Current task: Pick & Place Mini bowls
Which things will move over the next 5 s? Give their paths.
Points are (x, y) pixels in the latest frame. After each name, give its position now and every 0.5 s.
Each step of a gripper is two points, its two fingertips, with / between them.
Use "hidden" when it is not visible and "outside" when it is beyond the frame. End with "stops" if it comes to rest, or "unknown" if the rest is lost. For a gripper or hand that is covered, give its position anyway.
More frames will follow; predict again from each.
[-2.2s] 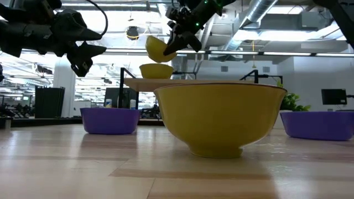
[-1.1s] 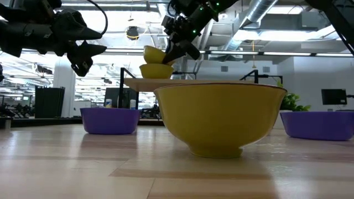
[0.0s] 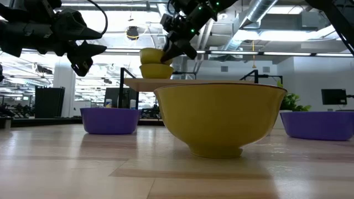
yellow mini bowl: (156, 57) (157, 58) (158, 59) (159, 59) (158, 58) (158, 58) (159, 59) (158, 62) (157, 66) stops
robot's right gripper: (161, 59)/(160, 58) (162, 60)/(161, 59) (164, 62)/(162, 60) (164, 62)/(163, 60) (162, 60)/(161, 58) (163, 61)/(162, 59) (164, 62)/(163, 61) (165, 64)/(162, 59) (164, 63)/(161, 57) (168, 45)/(166, 41) (167, 58)/(166, 53)

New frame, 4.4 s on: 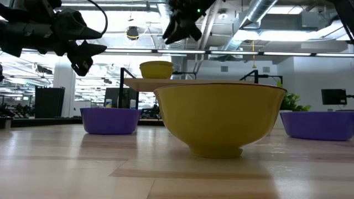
robot's left gripper: (109, 48)/(104, 37) (110, 47)/(105, 36) (110, 47)/(105, 36) (110, 46)/(105, 36) (110, 46)/(105, 35) (110, 45)/(105, 34) (110, 45)/(105, 33) (111, 17)/(105, 4) outside outside outside
robot's right gripper: (167, 44)/(164, 39) (167, 57)/(166, 53) (170, 61)/(169, 57) (168, 55)/(167, 50) (184, 48)/(180, 49) (192, 27)/(189, 36) (211, 23)/(205, 34) (269, 47)/(257, 58) (266, 19)/(257, 33) outside/(253, 11) outside/(251, 3)

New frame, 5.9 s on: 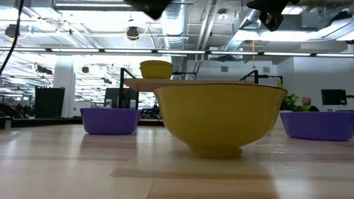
yellow mini bowl: (220, 118) (220, 118) (226, 118) (220, 112) (221, 114) (226, 117) (227, 118) (225, 118) (222, 118) (215, 108) (205, 93)
robot's left gripper: (182, 4)/outside (174, 44)/(153, 39) (184, 83)/(166, 87) (187, 109)/(170, 116) (192, 113)/(176, 119) (199, 107)/(184, 113) (199, 106)/(186, 110) (200, 106)/(186, 110) (199, 106)/(187, 110) (189, 118)/(185, 119) (190, 106)/(190, 107)

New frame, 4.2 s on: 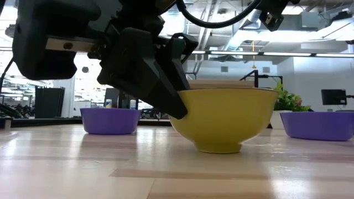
yellow mini bowl: (221, 118) (211, 102) (199, 74) (180, 9) (163, 1) (160, 7) (156, 13) (154, 27) (158, 52) (157, 57) (159, 56)
robot's left gripper: (197, 108)/(188, 112) (191, 115)/(190, 116) (200, 69)/(200, 69) outside outside (159, 11)/(159, 11) (156, 20)/(155, 20) (157, 29)/(157, 29) (156, 52)/(156, 52) (156, 58)/(156, 58) (157, 56)/(157, 56)
robot's right gripper: outside/(249, 5) outside/(249, 6) outside/(250, 8) (252, 0)/(248, 13) (244, 11)/(242, 22) (244, 11)/(242, 22) (244, 11)/(242, 22) (244, 12)/(242, 23) (244, 12)/(242, 23) (244, 16)/(242, 26) (244, 16)/(242, 26)

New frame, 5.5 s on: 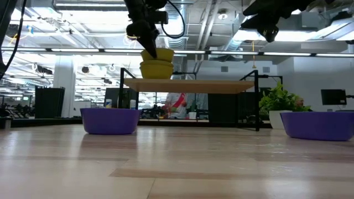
robot's left gripper: (156, 57)/(156, 57) (156, 62)/(155, 62) (156, 62)/(156, 62) (157, 63)/(157, 63) (157, 63)/(157, 63) (158, 62)/(157, 63) (159, 56)/(157, 57) (159, 55)/(158, 56) (159, 47)/(158, 47) (157, 55)/(156, 56) (155, 52)/(155, 53)

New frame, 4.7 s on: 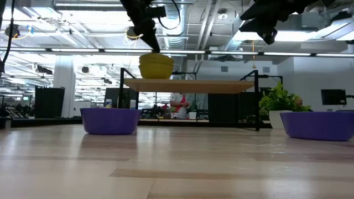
robot's left gripper: (160, 50)/(160, 51) (152, 54)/(152, 55) (150, 44)/(151, 44) (131, 12)/(132, 5) (115, 1)/outside (90, 54)/(86, 47) (78, 85)/(73, 84) (89, 89)/(79, 89) (99, 86)/(87, 87) (97, 99)/(85, 100) (97, 106)/(86, 107)

